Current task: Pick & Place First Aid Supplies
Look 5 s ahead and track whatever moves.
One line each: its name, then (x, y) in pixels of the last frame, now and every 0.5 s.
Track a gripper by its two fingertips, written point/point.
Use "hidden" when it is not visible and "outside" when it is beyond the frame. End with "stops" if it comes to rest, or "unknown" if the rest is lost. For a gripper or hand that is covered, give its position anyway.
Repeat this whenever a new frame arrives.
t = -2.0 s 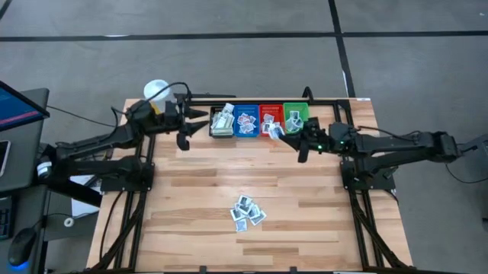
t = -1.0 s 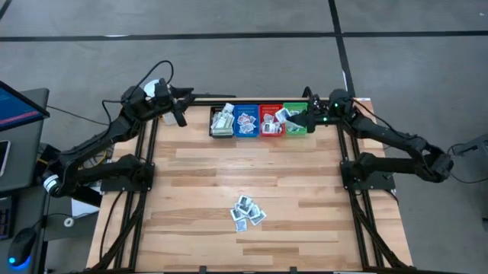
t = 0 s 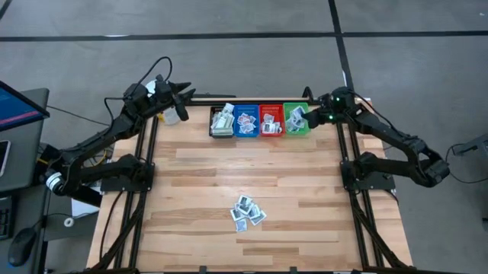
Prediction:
white first aid packet: (297, 113) (298, 119) (299, 123) stops
robot's left gripper: (191, 84)/(195, 90) (192, 85)/(196, 90) (195, 89)/(198, 94) (201, 103)/(201, 109) (208, 124)/(206, 131) (208, 146)/(206, 154) (209, 179)/(207, 186) (211, 190)/(211, 197) stops
robot's right gripper: (301, 115)/(301, 115) (300, 115)/(304, 114) (294, 113)/(297, 110) (286, 129)/(287, 126) (280, 150)/(282, 146) (270, 169)/(271, 164) (260, 197)/(260, 191) (254, 216)/(254, 210) (250, 218)/(251, 212) (263, 219)/(263, 214) (262, 215)/(261, 210)

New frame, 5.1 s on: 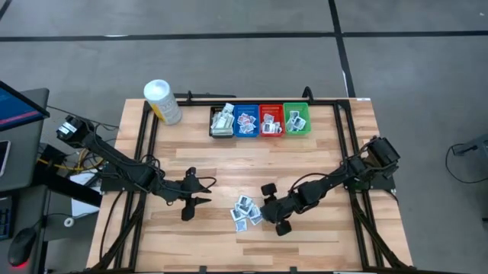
white first aid packet: (258, 218) (257, 218) (255, 217) (254, 216) (253, 210) (253, 185) hidden hidden hidden hidden (291, 124)
robot's left gripper: (211, 193)/(211, 200) (211, 192)/(211, 199) (211, 192)/(211, 199) (211, 192)/(211, 199) (211, 190)/(211, 197) (213, 185)/(213, 192) (213, 161)/(214, 169) (205, 148)/(205, 156) (205, 134)/(206, 141) (207, 112)/(210, 118) (206, 109)/(209, 115)
robot's right gripper: (263, 217)/(261, 211) (261, 218)/(258, 212) (257, 216)/(255, 211) (256, 214)/(256, 214) (256, 213)/(256, 213) (256, 198)/(256, 198) (260, 166)/(260, 166) (259, 152)/(259, 152) (270, 140)/(270, 140) (284, 117)/(284, 117) (293, 118)/(293, 118)

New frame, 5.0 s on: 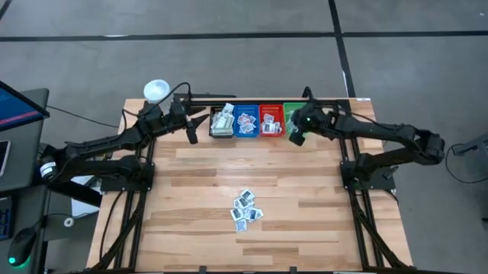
white first aid packet: (291, 124) (271, 119) (274, 116) (274, 120) (274, 124) (274, 129) (274, 129) (274, 129) (274, 129) (279, 130) (290, 132)
robot's right gripper: (293, 118)/(293, 118) (276, 123)/(276, 123) (280, 118)/(280, 118) (278, 127)/(278, 127) (278, 131)/(278, 131) (278, 134)/(278, 134) (278, 134)/(278, 134) (278, 134)/(278, 134) (278, 134)/(278, 134) (282, 132)/(282, 132) (295, 136)/(295, 136)

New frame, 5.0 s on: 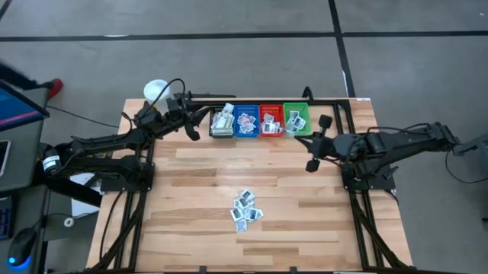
white first aid packet: (290, 132) (277, 139) (276, 110) (277, 110) (279, 114) (296, 122) (296, 117) stops
robot's left gripper: (209, 103)/(211, 108) (210, 102)/(212, 107) (211, 101)/(213, 105) (212, 102)/(214, 107) (212, 103)/(214, 107) (212, 103)/(214, 107) (213, 105)/(215, 109) (215, 110)/(217, 115) (219, 123)/(219, 128) (221, 137)/(220, 143) (222, 150)/(220, 156)
robot's right gripper: (295, 136)/(295, 136) (285, 143)/(285, 143) (281, 115)/(281, 115) (281, 117)/(281, 117) (283, 120)/(283, 120) (297, 123)/(297, 123) (300, 117)/(301, 116) (286, 130)/(289, 126) (269, 171)/(269, 165) (255, 196)/(255, 190) (253, 217)/(251, 211)

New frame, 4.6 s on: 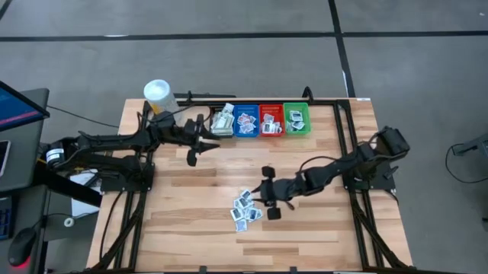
white first aid packet: (252, 214) (252, 214) (252, 214) (252, 214) (252, 214) (252, 214) (252, 214) (252, 213) (252, 210) (259, 193) (262, 171)
robot's left gripper: (221, 140)/(220, 146) (222, 152)/(220, 158) (222, 154)/(220, 160) (222, 152)/(221, 158) (223, 152)/(221, 158) (223, 152)/(221, 158) (223, 152)/(221, 158) (223, 151)/(221, 157) (223, 151)/(221, 157) (223, 151)/(221, 157) (222, 145)/(221, 151)
robot's right gripper: (253, 200)/(252, 193) (254, 221)/(252, 215) (257, 222)/(254, 217) (253, 219)/(251, 215) (252, 224)/(250, 219) (254, 225)/(252, 221) (257, 223)/(255, 218) (256, 222)/(254, 220) (256, 219)/(256, 219) (260, 200)/(260, 200) (262, 179)/(262, 179)

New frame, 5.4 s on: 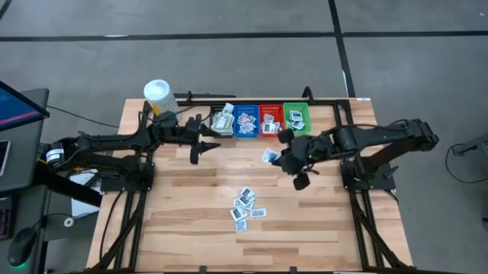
white first aid packet: (271, 156) (281, 144) (290, 141) (294, 130) (295, 121) (296, 121) (296, 123) (296, 123) hidden (296, 123) (296, 123)
robot's left gripper: (221, 137)/(221, 146) (218, 124)/(220, 133) (209, 109)/(213, 116) (205, 105)/(210, 112) (205, 105)/(210, 112) (205, 105)/(210, 112) (205, 105)/(210, 112) (212, 113)/(215, 121) (218, 129)/(220, 137) (222, 152)/(220, 162) (221, 168)/(219, 178)
robot's right gripper: (272, 165)/(272, 165) (282, 151)/(282, 151) (290, 145)/(290, 145) (295, 141)/(295, 141) (296, 124)/(296, 124) (295, 117)/(295, 117) (295, 119)/(296, 113) (290, 119)/(291, 113) (278, 144)/(278, 137) (271, 166)/(271, 160) (268, 199)/(266, 193)

